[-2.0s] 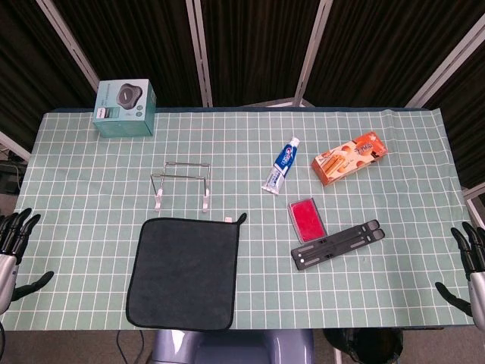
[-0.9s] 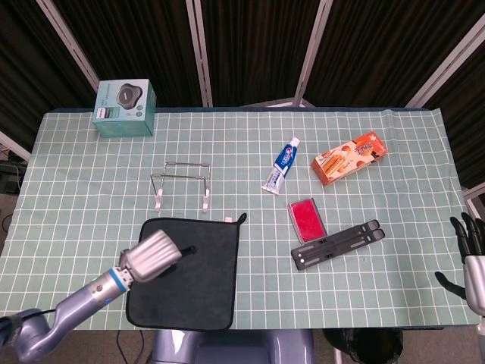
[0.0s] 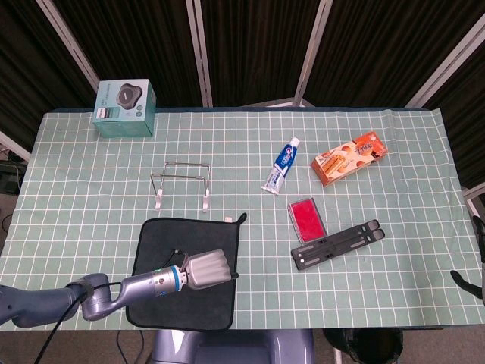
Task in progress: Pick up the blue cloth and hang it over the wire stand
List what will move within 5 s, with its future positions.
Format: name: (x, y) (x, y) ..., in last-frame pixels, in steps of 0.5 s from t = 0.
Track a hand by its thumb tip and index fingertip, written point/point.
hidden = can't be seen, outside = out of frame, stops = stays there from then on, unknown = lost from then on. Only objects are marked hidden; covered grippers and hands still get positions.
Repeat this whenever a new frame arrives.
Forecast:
blue and dark grey cloth: (186, 274) (186, 274) (186, 274) (185, 274) (184, 274) (182, 274) (172, 272) (164, 272) (159, 273) stops
left robot hand: (221, 276)/(238, 275) (228, 276)/(247, 278) (230, 271)/(246, 271) (232, 271)/(242, 271) (230, 271)/(240, 270) (224, 271)/(233, 269) (196, 268)/(203, 266) (167, 267)/(172, 265) (154, 270)/(159, 268) (146, 270)/(150, 268) (144, 266)/(149, 265)
right robot hand: (452, 271)/(474, 217) (455, 271)/(480, 216) (455, 272)/(480, 217) (456, 271)/(480, 217) (455, 272)/(479, 217) (454, 274)/(477, 218) (449, 275)/(470, 219) (445, 275)/(465, 220) (443, 275)/(461, 220) stops

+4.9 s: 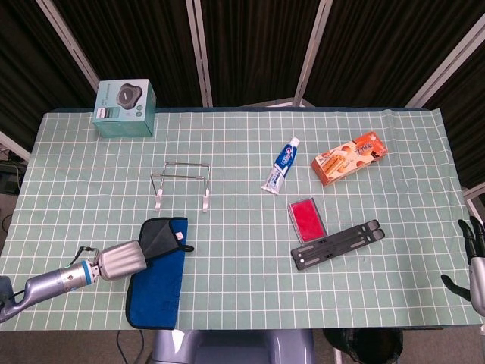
left robot hand: (144, 266)/(149, 265) (143, 266)/(149, 264) (129, 267)/(151, 254) (139, 259)/(165, 242) (169, 249)/(187, 236) (182, 247)/(195, 239) (175, 238)/(185, 232) (145, 228)/(165, 205) (155, 228)/(172, 205) (166, 227)/(181, 208) (171, 227)/(182, 212)
right robot hand: (442, 275)/(459, 220) (442, 275)/(459, 220) (442, 276)/(460, 220) (444, 276)/(463, 221) (448, 276)/(469, 220) (450, 275)/(471, 219) (450, 275)/(470, 220) stops

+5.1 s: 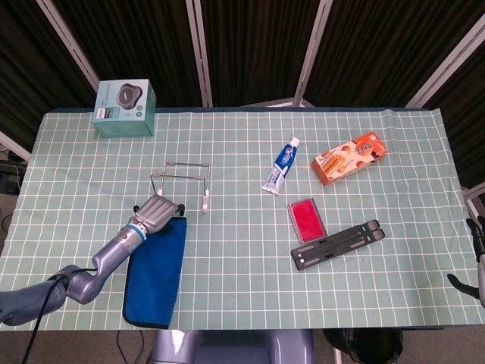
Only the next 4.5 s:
blue and dark grey cloth: (155, 271) (155, 271) (155, 271) (157, 262) (165, 224) (160, 193) (170, 172) (175, 169) (176, 173) (178, 184)
left robot hand: (171, 227)/(182, 213) (172, 227)/(181, 217) (173, 224)/(179, 220) (164, 220)/(170, 214) (145, 198)/(151, 190) (143, 165)/(149, 156) (168, 138)/(174, 130) (180, 135)/(186, 125) (180, 142)/(187, 123) (180, 168)/(196, 120)
right robot hand: (448, 275)/(467, 219) (448, 275)/(467, 219) (447, 276)/(466, 220) (448, 276)/(467, 220) (449, 278)/(471, 221) (450, 277)/(473, 221) (452, 275)/(477, 220) (456, 275)/(480, 220) stops

